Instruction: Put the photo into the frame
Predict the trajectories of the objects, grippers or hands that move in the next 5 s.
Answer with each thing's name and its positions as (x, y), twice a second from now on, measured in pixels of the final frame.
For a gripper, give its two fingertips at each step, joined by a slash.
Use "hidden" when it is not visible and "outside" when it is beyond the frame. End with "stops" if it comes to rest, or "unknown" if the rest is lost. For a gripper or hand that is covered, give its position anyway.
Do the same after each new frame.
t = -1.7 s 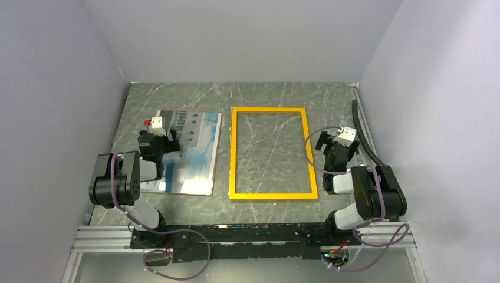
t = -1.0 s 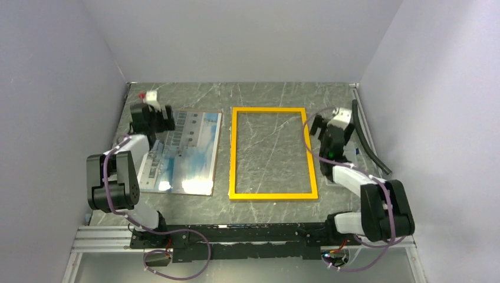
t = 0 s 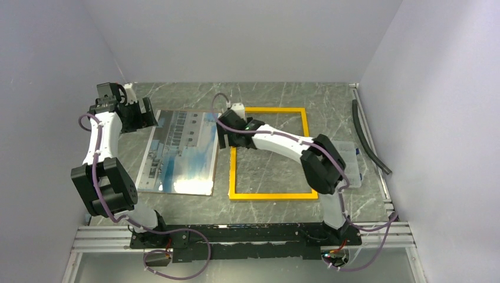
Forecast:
yellow wooden picture frame: (272, 152) (272, 152) (268, 149) (248, 134) (231, 123) (224, 121) (228, 122) (238, 122) (252, 124) (262, 133) (265, 141)
robot's left gripper: (137, 129)/(157, 124) (136, 134)/(155, 129) (137, 135)/(157, 131) (145, 137)/(164, 133) (164, 127)/(183, 127) (170, 115)/(189, 116) (190, 110)/(208, 114) (212, 104)/(230, 109) (221, 102)/(239, 109) (206, 133)/(223, 142) (200, 140)/(216, 150)
robot's right gripper: (225, 142)/(246, 139) (227, 153)/(243, 150) (231, 154)/(235, 153) (212, 133)/(217, 133) (202, 106)/(206, 108) (204, 106)/(207, 109) (216, 104)/(219, 109) (235, 99)/(242, 112) (250, 108)/(261, 118) (277, 122)/(288, 126) (291, 141)/(296, 143)

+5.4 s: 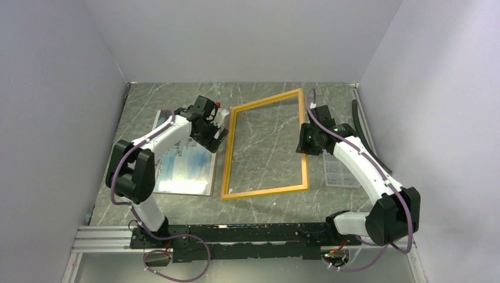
yellow wooden picture frame: (266, 145) (267, 149) (268, 153) (269, 154) stops
robot's left gripper: (200, 140)/(215, 150) (194, 135)/(210, 145) (189, 131)/(206, 140) (173, 126)/(192, 132) (136, 134)/(157, 135) (124, 145)/(146, 144) (123, 151)/(145, 151) (121, 149)/(143, 149) (122, 162)/(142, 161) (124, 158)/(143, 158) (131, 157)/(147, 158)
robot's right gripper: (299, 151)/(304, 152) (305, 162)/(310, 162) (305, 167)/(312, 168) (288, 157)/(310, 158) (220, 152)/(241, 148) (225, 162)/(242, 157) (229, 160)/(248, 151) (207, 127)/(230, 122) (198, 160)/(219, 155) (202, 162)/(223, 160) (199, 161)/(219, 161)

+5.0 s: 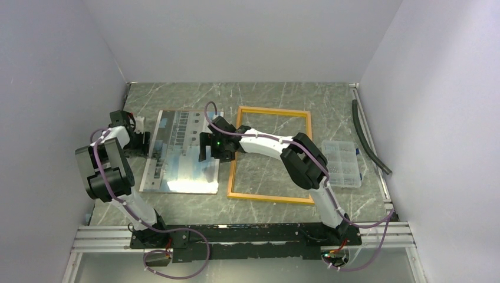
robot's left gripper: (131, 157)/(147, 158) (131, 156)/(147, 157) (132, 156)/(147, 158) (134, 159)/(148, 160) (137, 162)/(151, 163) (136, 162)/(150, 163) (133, 162)/(148, 162) (137, 163)/(150, 164) stops
robot's right gripper: (199, 161)/(219, 161) (199, 162)/(219, 162) (197, 160)/(218, 156) (199, 154)/(220, 151) (203, 161)/(223, 161) (210, 159)/(231, 159) (209, 163)/(230, 162) (205, 166)/(226, 165) (203, 162)/(224, 162) (192, 152)/(211, 155) (199, 151)/(214, 158)

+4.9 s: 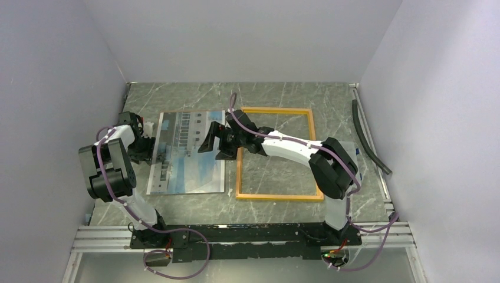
yellow wooden picture frame: (278, 152) (278, 152) (278, 152) (278, 152) (278, 152) (278, 152) (278, 152) (276, 152) (267, 152) (253, 151) (252, 150)
photo of building and sky: (190, 152) (190, 152) (190, 152) (190, 152) (190, 152) (190, 152) (190, 152) (190, 152) (187, 152) (172, 152) (170, 152)
clear plastic sheet: (188, 147) (188, 147) (187, 146) (201, 144) (236, 141) (264, 141) (274, 147) (276, 150) (269, 151) (258, 149) (254, 144)
robot's left gripper: (140, 163)/(150, 164) (139, 163)/(150, 164) (140, 164)/(150, 165) (129, 159)/(146, 159) (142, 139)/(163, 143) (203, 129)/(219, 138) (225, 135)/(240, 143) (230, 142)/(243, 149) (225, 143)/(233, 149) (210, 146)/(219, 151) (210, 131)/(222, 136)
robot's right gripper: (198, 151)/(215, 158) (192, 146)/(203, 154) (193, 151)/(200, 155) (205, 153)/(205, 153) (241, 123)/(241, 123) (282, 157)/(282, 157) (300, 161)/(301, 161) (305, 167)/(306, 168) (296, 168)/(296, 168) (279, 167)/(279, 167) (278, 161)/(278, 161)

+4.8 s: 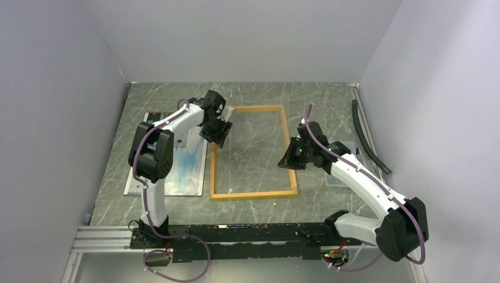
clear plastic sheet: (255, 148) (250, 136) (249, 138) (252, 143) (254, 146) (254, 147) (252, 147) stops
robot's left gripper: (212, 142)/(222, 147) (181, 117)/(196, 119) (174, 134)/(189, 135) (174, 137)/(188, 138) (179, 139)/(193, 141) (183, 144)/(198, 146) (192, 148)/(204, 152) (196, 149)/(203, 152) (195, 150)/(204, 152) (192, 148)/(208, 153) (197, 148)/(204, 150)
robot's right gripper: (280, 164)/(280, 164) (265, 135)/(265, 135) (263, 139)/(263, 139) (272, 150)/(272, 150) (279, 157)/(279, 157) (280, 162)/(280, 162) (279, 159)/(279, 159) (277, 155)/(277, 155) stops

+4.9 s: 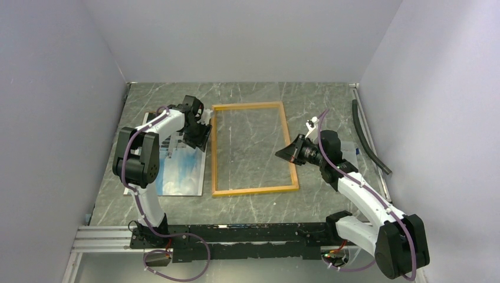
robot's left gripper: (196, 148)/(205, 151) (196, 143)/(207, 146) (188, 136)/(205, 141) (188, 138)/(206, 142) (195, 142)/(210, 146) (200, 144)/(213, 147) (202, 146)/(213, 148) (205, 148)/(210, 150) stops
robot's right gripper: (276, 153)/(276, 153) (273, 152)/(274, 152) (274, 146)/(274, 147) (273, 146)/(273, 146) (273, 145)/(273, 146) (275, 146)/(275, 147) (275, 149)/(276, 149) (276, 154)/(276, 154) (274, 153)/(277, 155) (273, 144)/(285, 149) (275, 145)/(287, 151)

